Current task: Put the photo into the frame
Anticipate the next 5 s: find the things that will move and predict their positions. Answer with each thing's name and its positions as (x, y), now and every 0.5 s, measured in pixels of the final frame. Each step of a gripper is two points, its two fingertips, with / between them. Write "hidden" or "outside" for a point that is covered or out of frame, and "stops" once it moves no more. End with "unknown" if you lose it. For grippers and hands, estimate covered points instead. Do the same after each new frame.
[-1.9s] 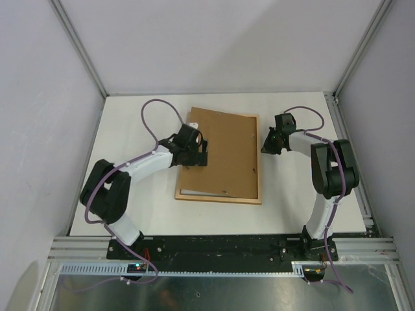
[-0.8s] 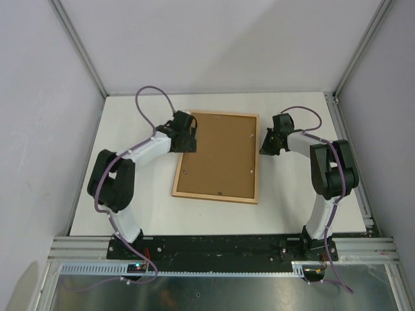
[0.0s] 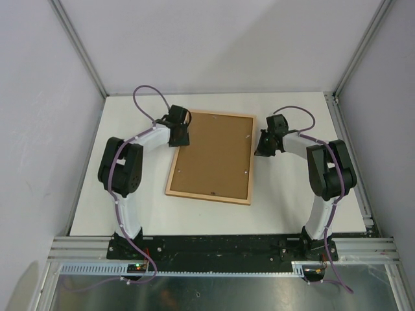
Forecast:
wooden picture frame: (213, 156) (212, 156) (211, 156) (209, 169) (204, 178) stops
brown backing board: (213, 156) (212, 156) (211, 156) (209, 169) (204, 178) stops
robot's left gripper: (178, 145)/(186, 145) (170, 144)/(180, 143) (173, 145)/(180, 144) (171, 159)/(174, 159) (164, 156)/(174, 153) (158, 136)/(167, 133) (160, 140)/(167, 137) (159, 136)/(168, 133) (154, 169)/(162, 164) (159, 180)/(166, 176) (158, 181)/(163, 178)
robot's right gripper: (255, 154)/(256, 154) (254, 154)/(255, 155) (253, 155)/(255, 156) (249, 159)/(253, 160) (244, 168)/(253, 169) (245, 166)/(256, 168) (244, 166)/(255, 168) (240, 167)/(252, 167) (235, 184)/(251, 181) stops

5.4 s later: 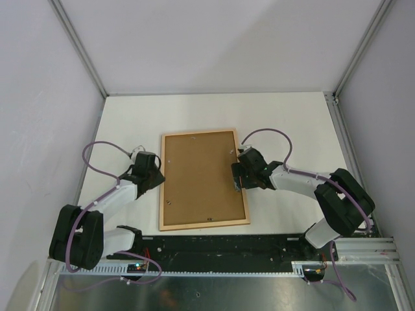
robot's left gripper: (158, 180)/(162, 178) (158, 180)/(162, 178) (158, 180)/(162, 177) (158, 180)/(162, 177) (158, 180)/(162, 177) (159, 180)/(163, 177) (159, 180)/(163, 177) (159, 179)/(163, 177) (159, 179)/(163, 177) (159, 180)/(163, 177) (156, 169)/(165, 164)
robot's right gripper: (236, 186)/(250, 183) (235, 189)/(249, 186) (237, 189)/(245, 187) (242, 187)/(244, 186) (241, 179)/(254, 178) (234, 150)/(248, 152) (230, 147)/(244, 149) (229, 149)/(242, 151) (237, 150)/(238, 150) (239, 151)/(239, 151) (238, 155)/(246, 155)

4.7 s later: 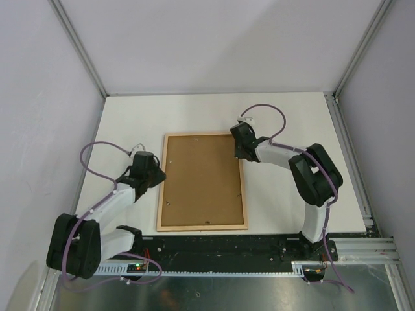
wooden picture frame: (202, 182) (204, 184) (204, 184) (204, 184) (204, 184) (206, 182) (212, 179) (220, 177) stops
brown backing board: (202, 181) (204, 183) (204, 183) (204, 183) (204, 183) (206, 181) (212, 179) (220, 176) stops
robot's left gripper: (160, 178)/(164, 175) (155, 164)/(168, 158) (158, 163)/(172, 157) (161, 165)/(172, 161) (165, 164)/(169, 163) (165, 164)/(169, 163) (173, 156)/(178, 154) (168, 174)/(181, 171) (174, 192)/(187, 190) (177, 196)/(187, 195) (181, 194)/(182, 194)
robot's right gripper: (241, 153)/(241, 153) (235, 155)/(248, 154) (239, 159)/(252, 158) (240, 169)/(253, 168) (239, 170)/(252, 170) (241, 173)/(252, 172) (252, 169)/(253, 169) (259, 169)/(261, 169) stops

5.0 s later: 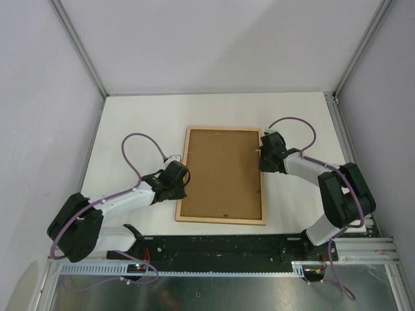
wooden picture frame: (222, 176) (224, 170) (224, 163) (204, 132) (204, 132) (204, 132) (205, 137) (207, 141) (208, 144) (215, 144) (226, 155)
brown backing board: (222, 175) (224, 170) (224, 163) (204, 132) (204, 132) (204, 132) (205, 137) (207, 141) (208, 143) (215, 143) (226, 155)
robot's left gripper: (181, 194)/(182, 194) (180, 186)/(182, 186) (178, 164)/(179, 164) (168, 153)/(174, 152) (166, 163)/(171, 162) (164, 176)/(174, 168) (175, 184)/(184, 174) (177, 187)/(185, 176) (184, 185)/(192, 174) (190, 180)/(194, 175) (189, 174)/(189, 174)
robot's right gripper: (261, 168)/(263, 168) (262, 167)/(264, 167) (255, 178)/(262, 179) (250, 172)/(263, 175) (252, 152)/(266, 155) (243, 154)/(255, 154) (243, 165)/(248, 165) (252, 163)/(262, 166) (257, 151)/(268, 155) (257, 151)/(268, 155) (265, 153)/(275, 157)

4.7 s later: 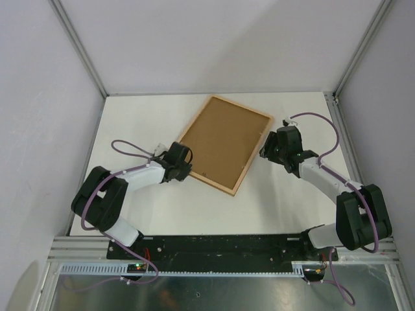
wooden picture frame: (220, 144) (232, 166) (231, 174) (227, 179) (224, 184) (223, 183) (222, 182) (223, 181) (223, 179) stops
brown backing board: (220, 143) (232, 165) (231, 173) (227, 179) (224, 183) (223, 183) (222, 182) (223, 180) (223, 179) stops
robot's left gripper: (190, 172)/(190, 172) (185, 174)/(185, 174) (176, 174)/(176, 174) (174, 170)/(174, 170) (174, 170)/(174, 170) (174, 170)/(174, 170) (173, 169)/(173, 169) (164, 170)/(178, 169) (165, 181)/(179, 180) (166, 176)/(179, 174) (169, 173)/(177, 173)
robot's right gripper: (261, 152)/(271, 156) (272, 152)/(285, 156) (275, 158)/(291, 163) (270, 170)/(286, 174) (268, 174)/(281, 177) (268, 175)/(280, 177) (275, 176)/(277, 177) (275, 176)/(277, 177) (274, 173)/(277, 173) stops

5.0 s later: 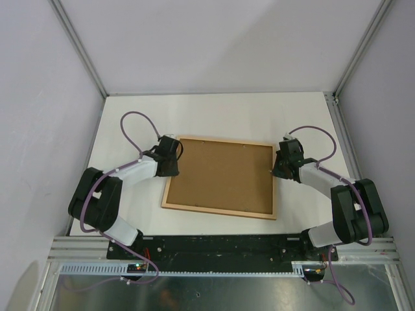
robot's left gripper: (169, 173)/(174, 173) (170, 173)/(172, 173) (170, 173)/(172, 173) (169, 166)/(175, 165) (184, 165)/(192, 165) (196, 174)/(205, 175) (202, 178)/(213, 182) (210, 183)/(221, 189) (220, 192)/(234, 207) (227, 204)/(237, 225) (224, 197)/(234, 213)
robot's right gripper: (274, 173)/(276, 173) (274, 173)/(276, 173) (274, 173)/(276, 173) (270, 174)/(282, 177) (271, 180)/(280, 183) (273, 184)/(275, 185) (274, 184)/(275, 184) (276, 186)/(277, 186) (277, 183)/(278, 183) (277, 181)/(278, 181) (277, 180)/(278, 180)

